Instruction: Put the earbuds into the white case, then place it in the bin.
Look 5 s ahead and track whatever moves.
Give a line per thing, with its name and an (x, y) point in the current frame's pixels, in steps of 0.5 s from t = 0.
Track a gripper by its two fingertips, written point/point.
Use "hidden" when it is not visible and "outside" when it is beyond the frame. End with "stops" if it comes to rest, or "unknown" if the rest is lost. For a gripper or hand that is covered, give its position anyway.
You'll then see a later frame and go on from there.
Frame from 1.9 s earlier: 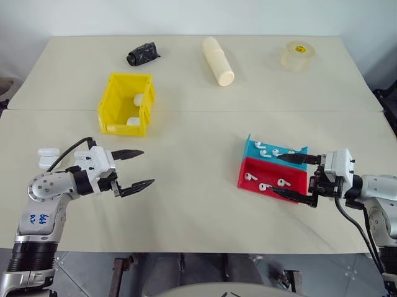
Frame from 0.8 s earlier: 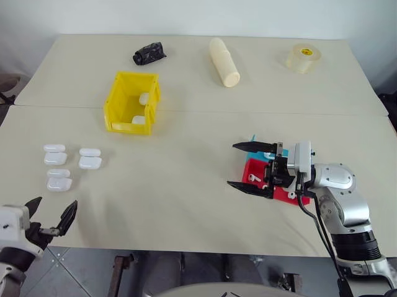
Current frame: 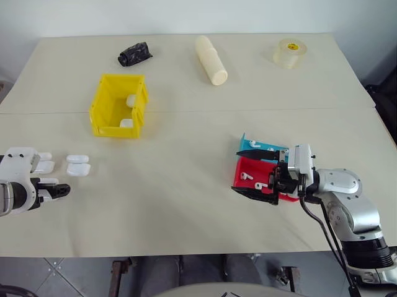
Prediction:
white earbud charging case: (48, 189) (48, 189) (48, 189) (80, 153) (143, 143) (225, 187) (229, 179) stops
white earbud: (285, 192) hidden hidden (290, 194) (292, 194) (293, 194) (295, 196) (296, 196) (295, 198) (296, 199) (298, 201)
white earbud: hidden (287, 153) (286, 152) hidden (295, 156) (297, 156) (298, 157) stops
left gripper: (61, 187)/(70, 187) (55, 190)/(67, 191) (50, 192)/(66, 193) (77, 153)/(97, 159) (140, 138)/(158, 157) (225, 173)/(230, 207) (230, 164)/(234, 197) stops
right gripper: (236, 153)/(231, 187) (236, 155)/(230, 188) (236, 152)/(230, 186) (239, 152)/(232, 184) (261, 155)/(251, 188) (323, 183)/(301, 210) (318, 177)/(300, 204) (301, 181)/(286, 206) (297, 186)/(289, 203) (296, 190)/(289, 203) (298, 193)/(292, 205)

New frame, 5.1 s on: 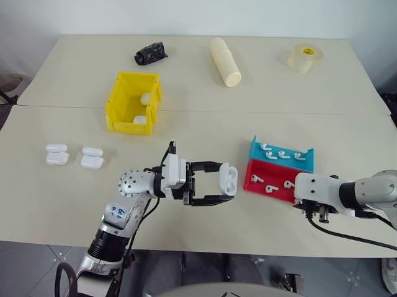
white earbud charging case: (228, 179) (228, 179) (228, 179) (229, 179) (229, 178) (230, 178) (230, 177) (230, 177) (228, 178) (223, 170) (227, 163)
white earbud: (299, 201) (300, 200) (300, 201) (300, 202) (299, 203) (299, 204) (299, 205) (297, 204) (286, 196) (260, 139) (247, 141)
left gripper: (229, 166)/(234, 197) (228, 166)/(234, 197) (228, 165)/(234, 196) (230, 165)/(235, 196) (230, 164)/(235, 196) (230, 164)/(236, 195) (230, 164)/(236, 194) (230, 163)/(236, 194) (228, 164)/(234, 195) (223, 158)/(230, 187) (226, 153)/(234, 181)
right gripper: (298, 193)/(293, 205) (288, 184)/(285, 204) (288, 186)/(290, 208) (291, 188)/(295, 209) (295, 193)/(297, 209) (299, 198)/(298, 209) (296, 199)/(297, 209) (292, 200)/(294, 208) (280, 191)/(282, 201) (259, 132)/(252, 142) (246, 134)/(240, 143)

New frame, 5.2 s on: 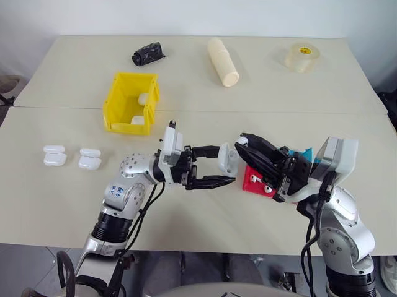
white earbud charging case: (228, 160) (229, 161) (229, 159) (218, 162) (216, 164) (220, 163) (222, 164) (224, 164) (224, 163) (225, 162) (228, 157)
white earbud: (243, 141) (238, 149) (235, 152) (223, 156) (219, 158) (223, 157) (225, 158) (228, 158) (228, 157) (228, 156) (231, 151)
white earbud: hidden (297, 156) (297, 156) (297, 156) (298, 156) (300, 157) (301, 157) (302, 157) (299, 151) (294, 143) (274, 140)
left gripper: (228, 150)/(236, 179) (228, 151)/(237, 180) (228, 150)/(236, 178) (217, 153)/(226, 179) (214, 155)/(224, 180) (218, 154)/(228, 179) (220, 154)/(231, 180) (222, 155)/(233, 180) (223, 154)/(234, 179) (223, 152)/(234, 178) (226, 148)/(237, 173)
right gripper: (241, 134)/(235, 144) (237, 142)/(231, 151) (243, 140)/(231, 164) (296, 147)/(278, 177) (321, 141)/(304, 166) (312, 136)/(300, 157) (306, 141)/(300, 159) (300, 147)/(300, 160) (297, 144)/(295, 155) (292, 139)/(290, 147) (273, 137)/(270, 145)

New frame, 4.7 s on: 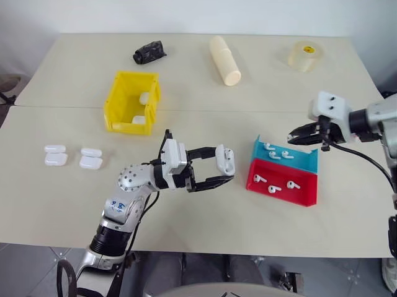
white earbud charging case: (225, 160) (230, 154) (234, 150) (233, 152) (232, 152) (225, 166) (221, 169) (191, 146) (149, 113) (129, 99) (129, 108)
white earbud: (228, 154) (233, 148) (237, 144) (236, 146) (236, 146) (228, 158) hidden hidden hidden hidden hidden
white earbud: (292, 137) (263, 143) (241, 147) (239, 154) (236, 158) (228, 170) hidden hidden hidden hidden hidden
left gripper: (223, 151)/(234, 176) (228, 146)/(239, 171) (232, 143)/(243, 166) (231, 145)/(240, 168) (230, 145)/(241, 168) (226, 155)/(229, 179) (220, 159)/(226, 180) (186, 138)/(199, 156) (142, 111)/(160, 118) (121, 92)/(145, 97) (126, 92)/(151, 103)
right gripper: (289, 134)/(288, 142) (262, 138)/(258, 147) (242, 143)/(236, 151) (239, 150)/(233, 158) (241, 148)/(231, 173) (246, 151)/(241, 163) (225, 162)/(222, 167) (256, 160)/(249, 176) (273, 154)/(259, 180) (274, 150)/(257, 181) (274, 150)/(256, 181)

